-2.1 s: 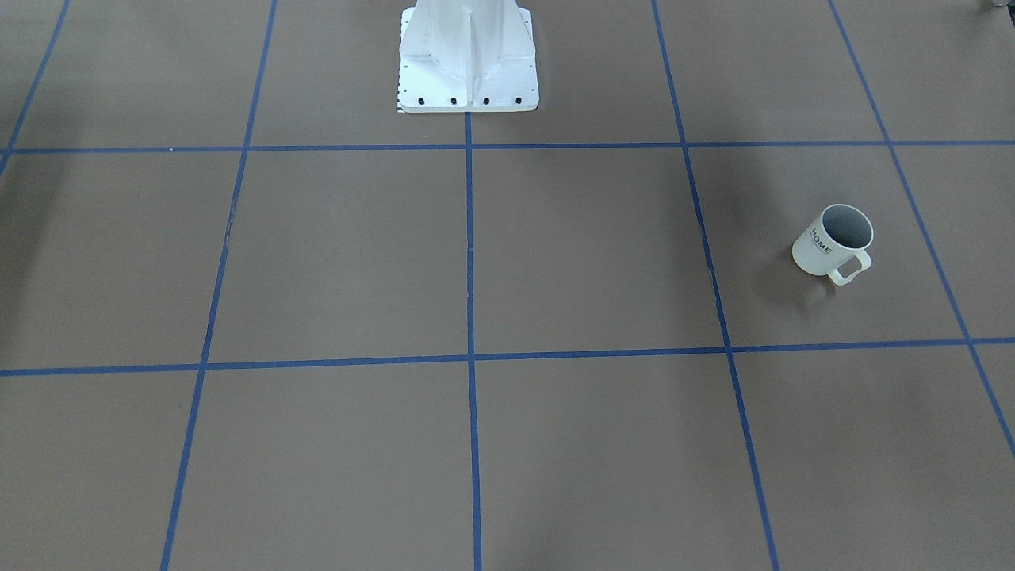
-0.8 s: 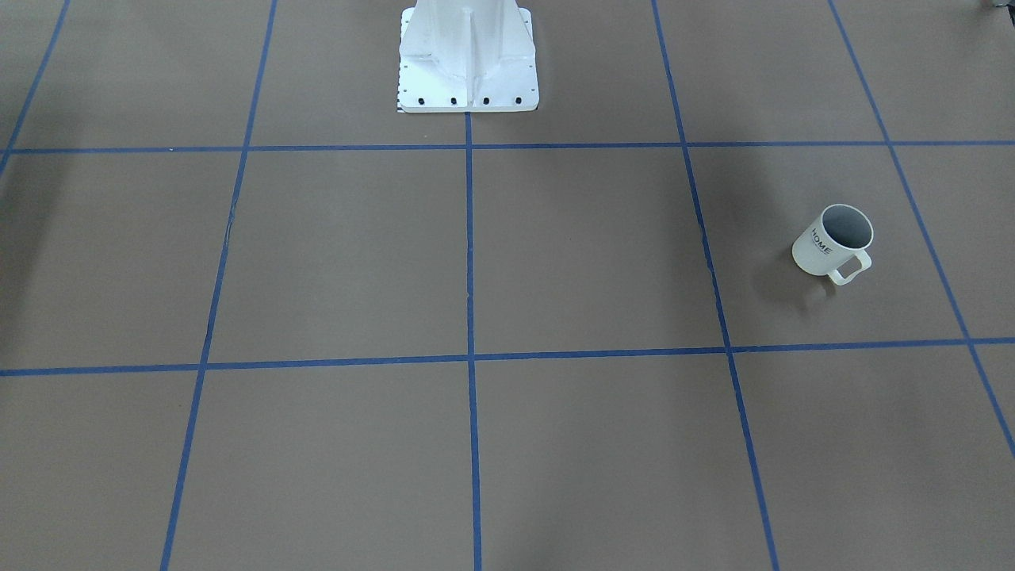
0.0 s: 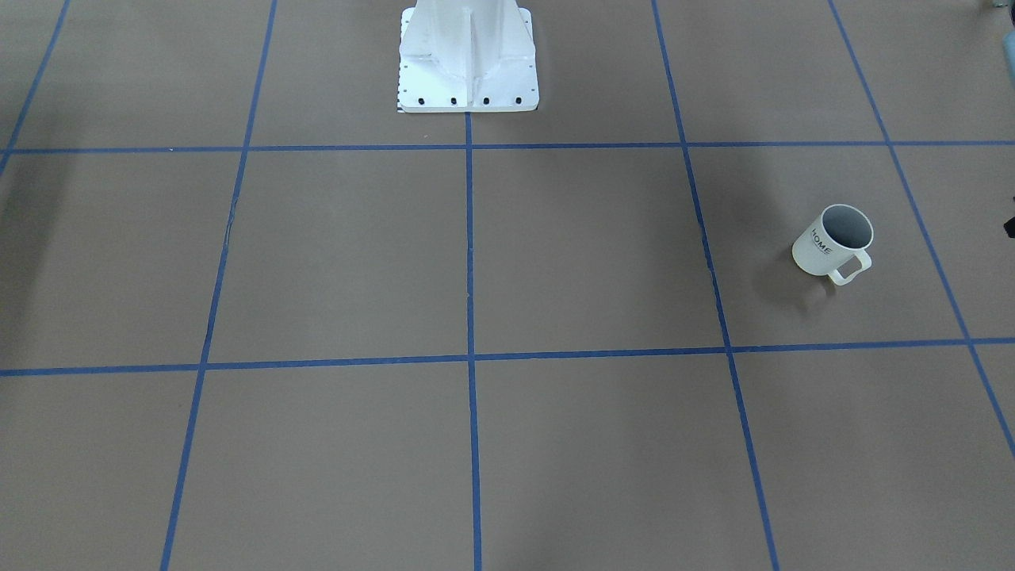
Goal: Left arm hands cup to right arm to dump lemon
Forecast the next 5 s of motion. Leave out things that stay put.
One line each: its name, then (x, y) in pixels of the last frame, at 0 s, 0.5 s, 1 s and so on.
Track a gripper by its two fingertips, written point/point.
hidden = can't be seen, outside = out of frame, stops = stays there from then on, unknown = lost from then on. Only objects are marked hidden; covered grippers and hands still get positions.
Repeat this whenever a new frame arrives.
white mug: (833, 243) (833, 243) (833, 243) (833, 243) (833, 242) (834, 238) (836, 234) (837, 230) (818, 236) (797, 242) (731, 262)
robot's left gripper: outside/(1007, 234) (965, 222)/(913, 224) (920, 214)/(872, 218) (904, 221)/(855, 225) (891, 225)/(845, 228) (875, 239)/(847, 241) (855, 233)/(853, 233) (864, 223)/(863, 223) (853, 218)/(851, 218) (835, 227)/(833, 227) (736, 249)/(734, 250)
robot's right gripper: outside outside outside outside outside outside outside outside outside (155, 300)/(75, 321) (260, 308)/(182, 341)

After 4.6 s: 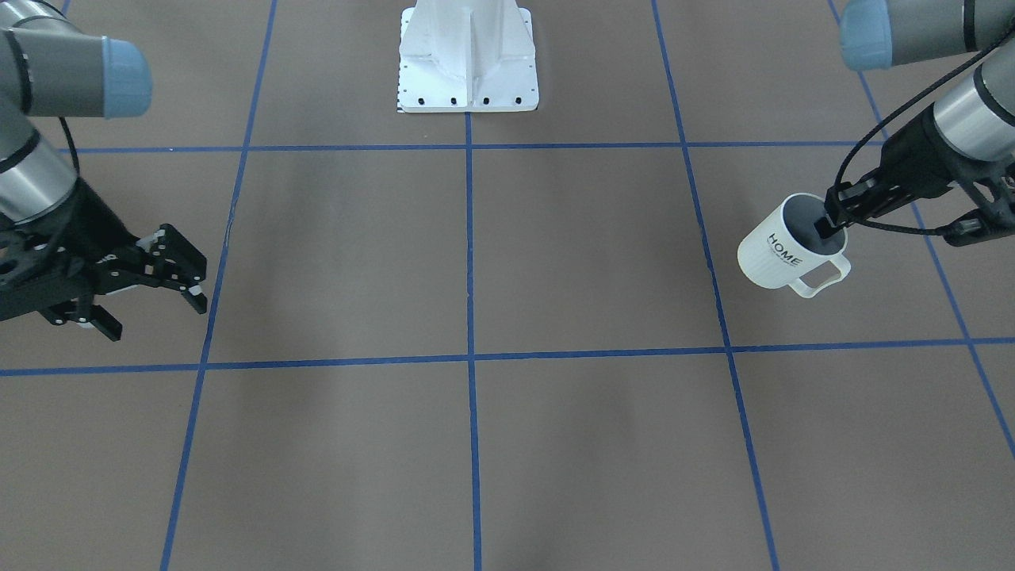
white mug: (791, 244) (706, 269) (621, 294) (536, 320) (495, 304) (459, 284) (434, 268) (427, 259) (420, 250) (414, 244) (405, 240)
yellow-green lemon: hidden hidden hidden (520, 330) (489, 311) (455, 291) (431, 274) (424, 265) (418, 255) (412, 249) (404, 246)
robot's left gripper: (822, 233)/(820, 234) (697, 255)/(695, 255) (600, 276)/(598, 277) (558, 301)/(555, 302) (517, 301)/(515, 302) (479, 274)/(477, 275) (459, 256)/(457, 256) (451, 243)/(448, 244) (445, 235)/(442, 235) (439, 226)/(436, 227) (445, 218)/(425, 223)
robot's right gripper: (194, 307)/(114, 332) (279, 303)/(202, 338) (358, 269)/(289, 309) (421, 239)/(359, 273) (443, 226)/(383, 256) (446, 227)/(386, 257) (444, 229)/(384, 259) (441, 232)/(380, 262) (439, 235)/(378, 264) stops

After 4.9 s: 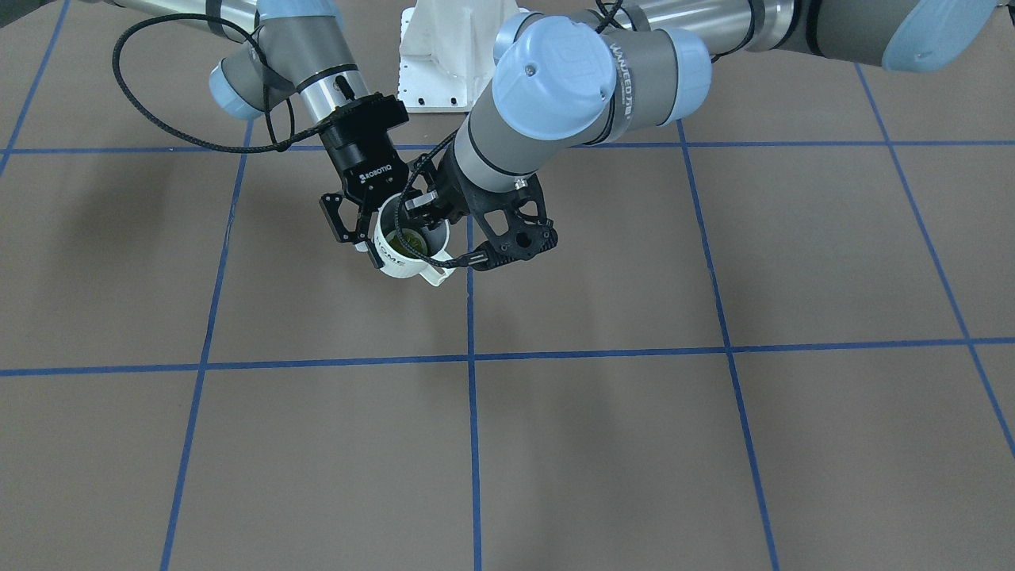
white mug: (409, 238) (384, 252) (322, 253) (180, 225) hidden hidden hidden hidden hidden hidden hidden
yellow-green lemon: (408, 244) (381, 259) (322, 261) (188, 234) hidden hidden hidden hidden hidden hidden hidden
robot's left gripper: (443, 221)/(429, 224) (472, 209)/(408, 223) (511, 246)/(441, 258) (549, 277)/(480, 286) (557, 284)/(489, 292) stops
robot's right gripper: (437, 241)/(382, 267) (433, 244)/(377, 271) (361, 281)/(295, 305) (227, 255)/(148, 276) (108, 190)/(31, 212) (9, 176)/outside outside outside outside outside outside

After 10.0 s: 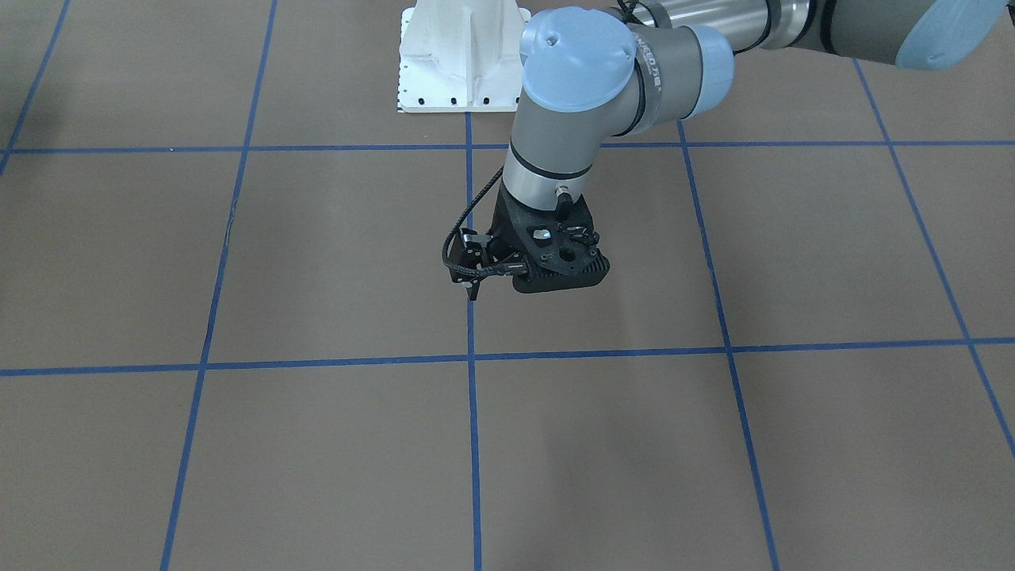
white mug: hidden hidden hidden hidden hidden (3, 311) (87, 303) (215, 291) (344, 278) (402, 273) (405, 274)
robot's left gripper: (540, 290)/(471, 297) (539, 289)/(471, 296) (540, 290)/(471, 297) (541, 290)/(473, 297) (541, 290)/(473, 297) (545, 292)/(476, 300) (563, 305)/(494, 316) (578, 309)/(508, 323) (556, 307)/(488, 323) (533, 285)/(466, 299) (507, 266)/(440, 277)
robot's right gripper: outside outside outside outside outside outside (172, 336)/(84, 366) (327, 319)/(252, 338) (411, 285)/(344, 295) (427, 287)/(362, 295) (431, 286)/(365, 294)

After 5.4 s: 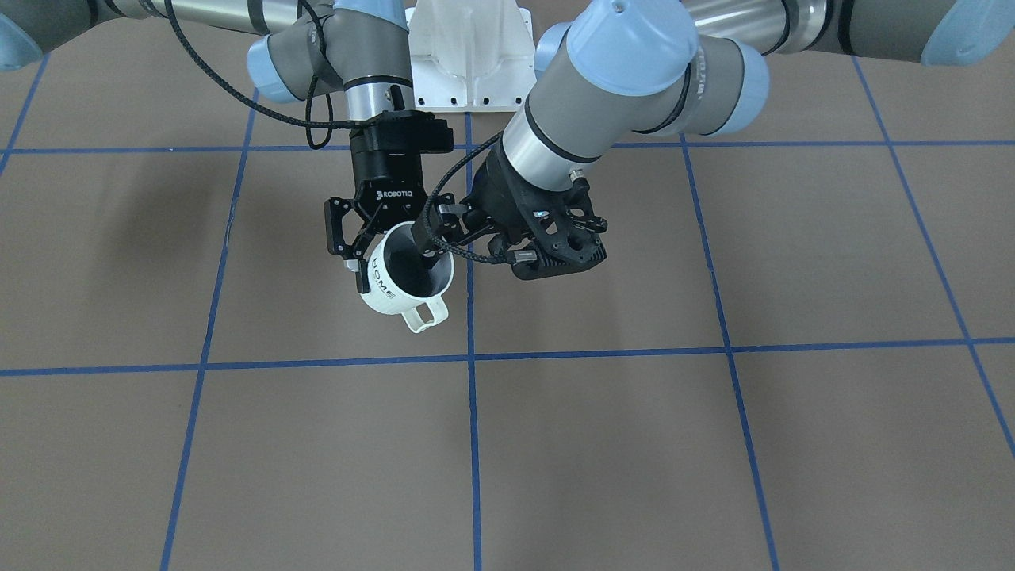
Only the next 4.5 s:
white mug: (406, 274) (406, 274) (406, 274) (406, 275) (405, 275) (425, 290) (523, 354) (620, 419) (742, 410) (874, 367)
robot's left gripper: (489, 257)/(424, 264) (474, 253)/(417, 258) (462, 260)/(424, 263) (453, 264)/(424, 267) (439, 266)/(431, 267) (439, 269)/(436, 269) (493, 320)/(490, 320) (610, 398)/(607, 400) (816, 435)/(813, 436) (911, 360)/(909, 361)
robot's right gripper: (431, 286)/(365, 294) (431, 286)/(365, 294) (431, 287)/(365, 295) (432, 286)/(366, 294) (432, 285)/(366, 294) (433, 283)/(361, 292) (434, 282)/(361, 291) (429, 290)/(354, 304) (352, 325)/(273, 352) (210, 306)/(123, 329)

